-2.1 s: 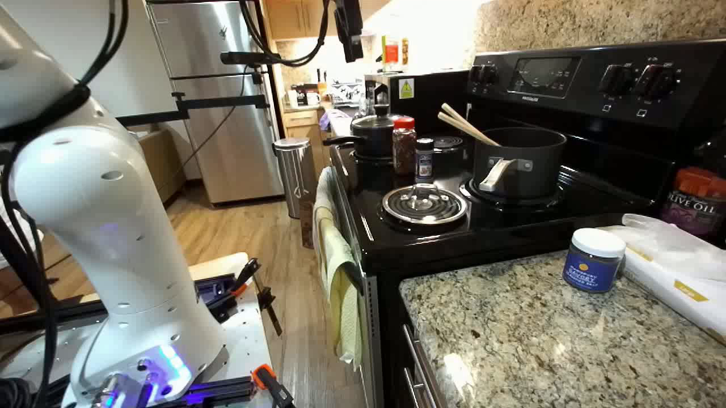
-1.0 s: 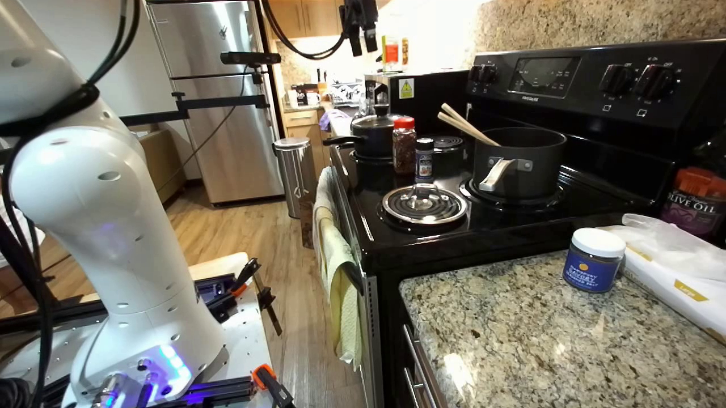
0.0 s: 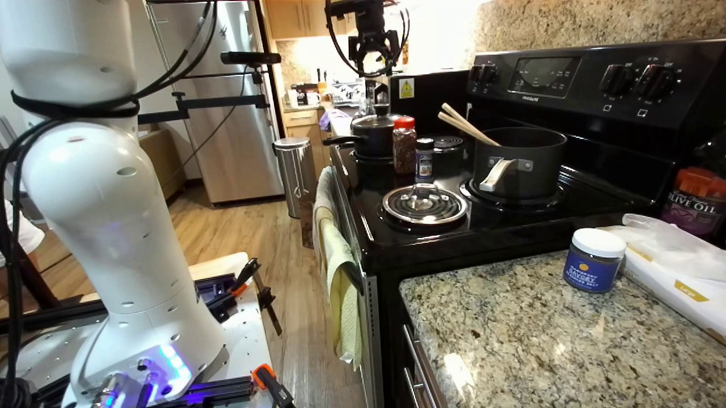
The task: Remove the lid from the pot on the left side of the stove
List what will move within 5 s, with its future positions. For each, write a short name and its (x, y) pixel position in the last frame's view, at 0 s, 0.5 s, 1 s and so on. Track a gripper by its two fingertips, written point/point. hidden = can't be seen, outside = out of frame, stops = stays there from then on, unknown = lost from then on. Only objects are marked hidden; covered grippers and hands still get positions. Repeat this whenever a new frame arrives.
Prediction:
gripper: (388, 76)/(363, 78) (382, 80)/(355, 81) (387, 80)/(361, 82) (387, 94)/(362, 96) (387, 97)/(362, 99) (386, 104)/(361, 106) (391, 100)/(366, 103) (391, 104)/(366, 106) (389, 111)/(368, 113) (388, 112)/(372, 113) (390, 108)/(374, 110)

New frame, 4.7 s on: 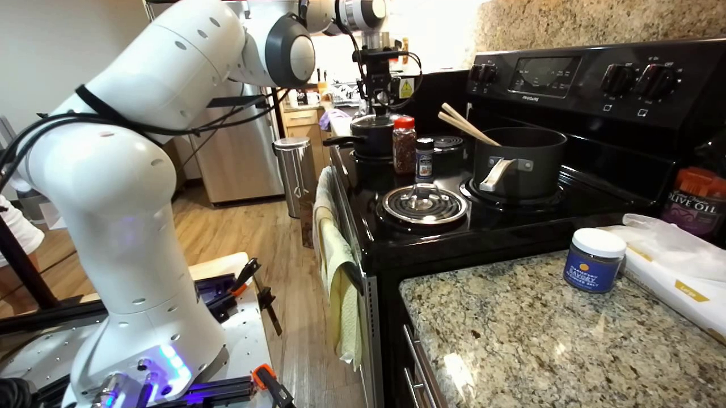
glass pot lid: (380, 120) (384, 111) (387, 103) (391, 98) (395, 93) (406, 72) (418, 72) (429, 76) (441, 80) (449, 87) (455, 100)
gripper: (389, 112)/(373, 113) (391, 103)/(375, 104) (395, 86)/(379, 89) (400, 77)/(383, 80) (401, 81)/(385, 84) (413, 57)/(395, 61) (421, 35)/(403, 41) (425, 49)/(407, 54) (449, 63)/(431, 68) (452, 69)/(434, 74) (462, 86)/(444, 89)

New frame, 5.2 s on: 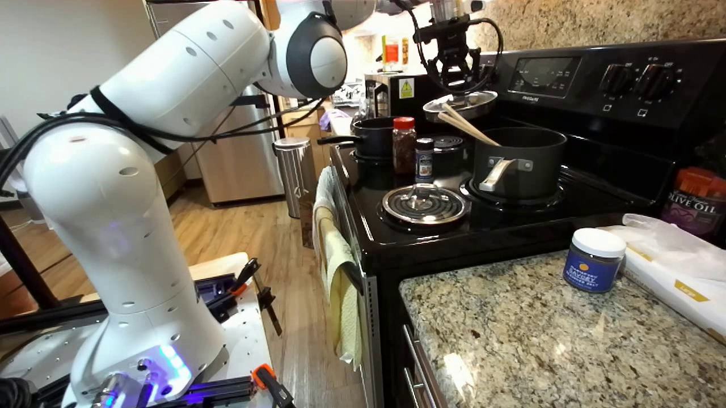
glass pot lid: (459, 105) (459, 116) (459, 126) (460, 145) stops
gripper: (467, 91)/(448, 94) (467, 104)/(449, 105) (466, 115)/(449, 116) (471, 142)/(454, 142) (480, 144)/(462, 144) (485, 138)/(458, 139) (474, 96)/(445, 100) (468, 39)/(438, 47) (467, 12)/(435, 23) (474, 21)/(442, 33) (499, 20)/(465, 33)

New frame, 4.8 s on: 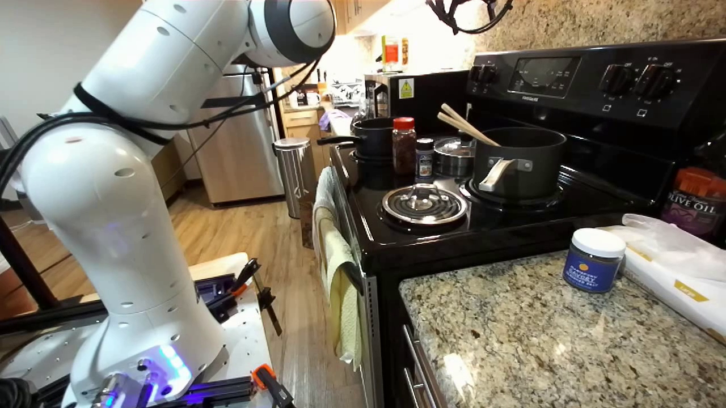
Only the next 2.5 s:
gripper: (491, 21)/(458, 34) (499, 20)/(465, 33) (503, 24)/(469, 37) (521, 21)/(484, 35) (508, 43)/(472, 53) (498, 62)/(462, 68)

